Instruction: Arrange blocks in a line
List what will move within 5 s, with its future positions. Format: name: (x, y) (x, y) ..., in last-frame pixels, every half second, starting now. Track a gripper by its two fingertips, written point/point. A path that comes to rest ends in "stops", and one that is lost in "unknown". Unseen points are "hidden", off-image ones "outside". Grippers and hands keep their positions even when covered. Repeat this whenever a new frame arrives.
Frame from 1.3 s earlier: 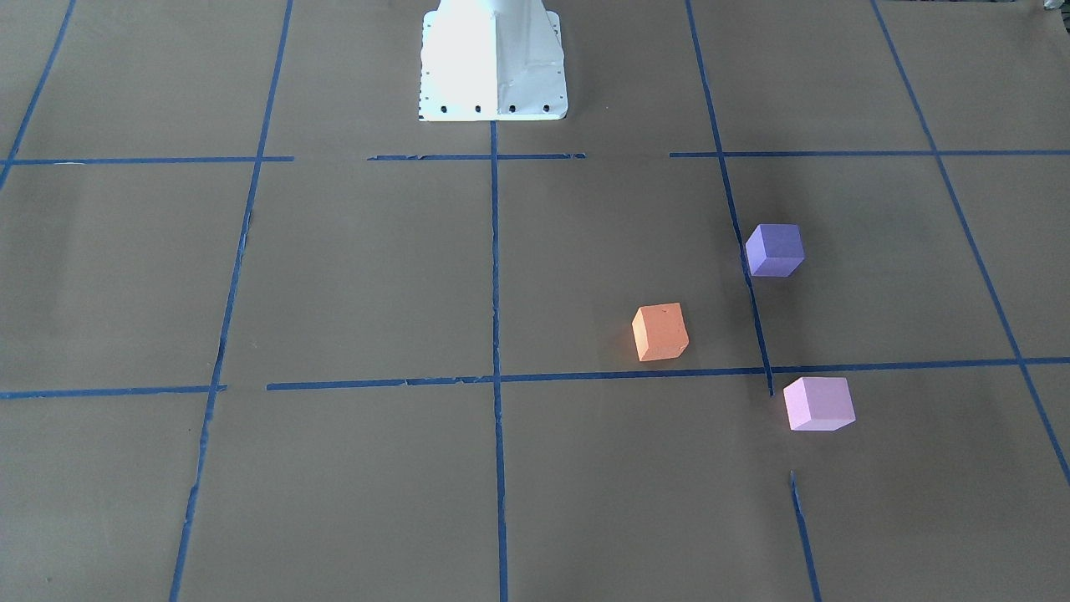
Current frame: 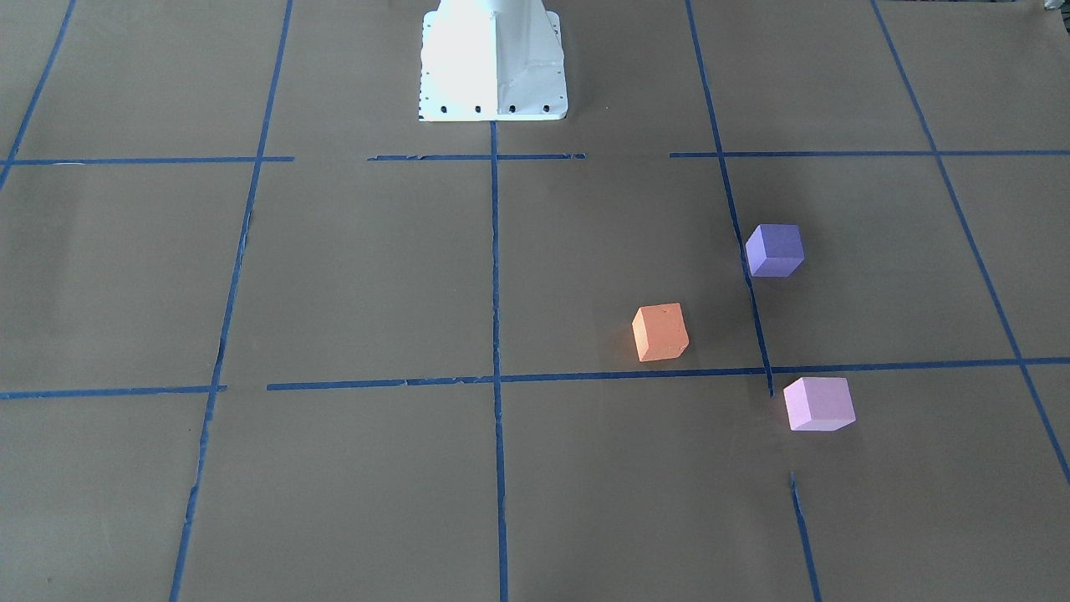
orange block: (660, 331) (660, 331) (660, 331) (660, 331) (660, 331) (660, 331) (660, 331) (660, 331) (660, 331) (682, 329) (737, 322)
robot's left gripper: outside (926, 318)/(863, 301) (775, 328)/(712, 308) (694, 313)/(633, 298) (687, 305)/(627, 302) (697, 307)/(639, 308) (692, 319)/(634, 321) (686, 330)/(629, 333) (680, 332)/(627, 335) (670, 336)/(636, 338) (713, 325)/(677, 327)

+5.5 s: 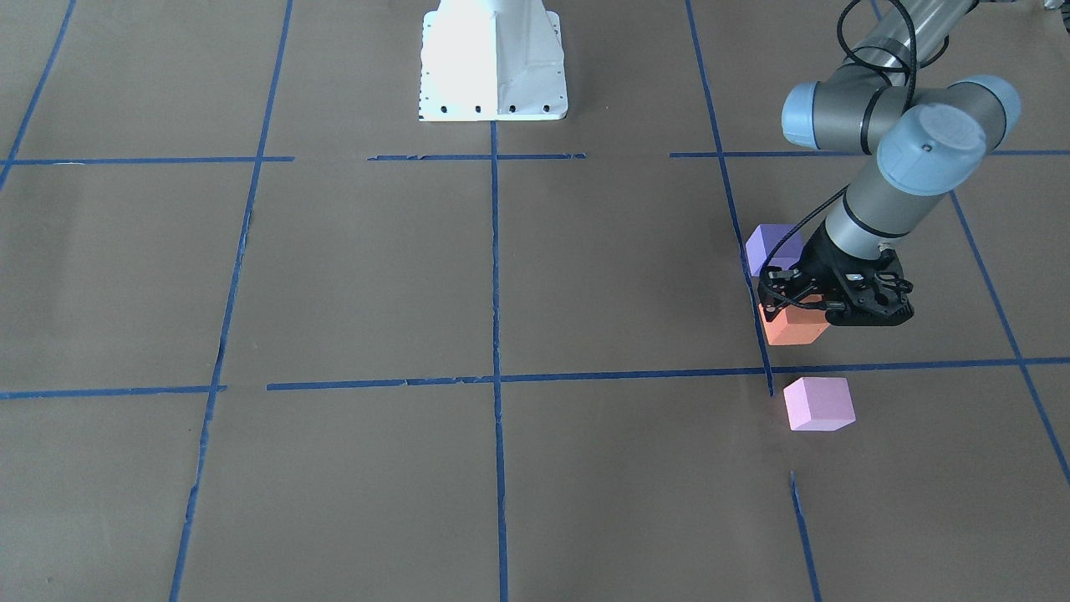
robot's left gripper: (803, 319)/(767, 318) (818, 316)/(784, 316) (820, 323)/(786, 323) (817, 328)/(784, 328) (807, 324)/(775, 325) (804, 324)/(773, 325) (804, 325)/(773, 326) (806, 325)/(772, 326) (818, 322)/(766, 323) (835, 312)/(781, 312) (891, 299)/(832, 303)

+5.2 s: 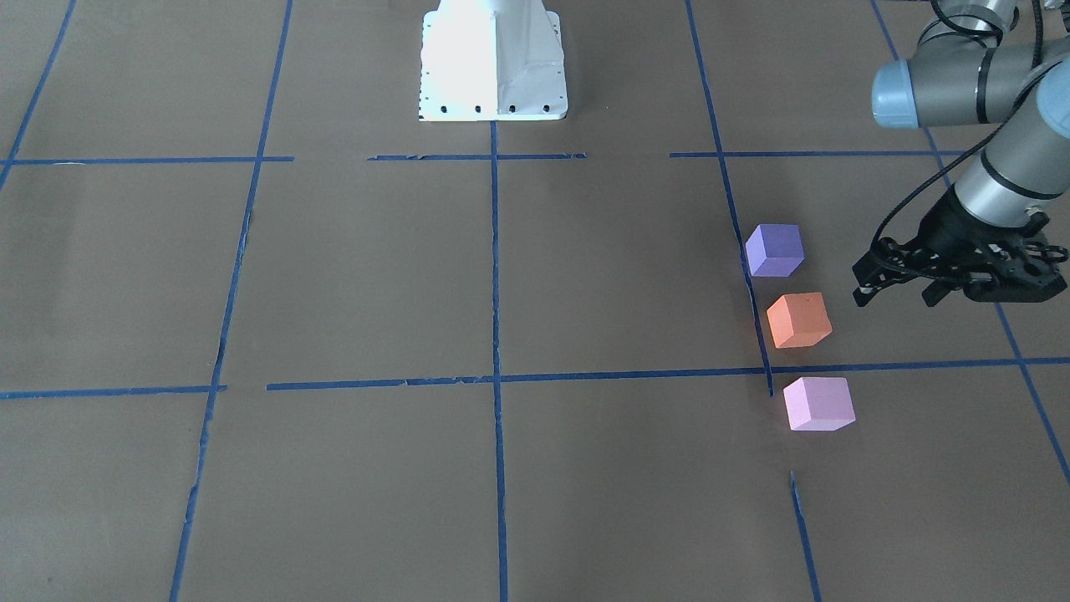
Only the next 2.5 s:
robot's left gripper: (924, 303)/(859, 302) outside/(1044, 302) outside outside outside outside

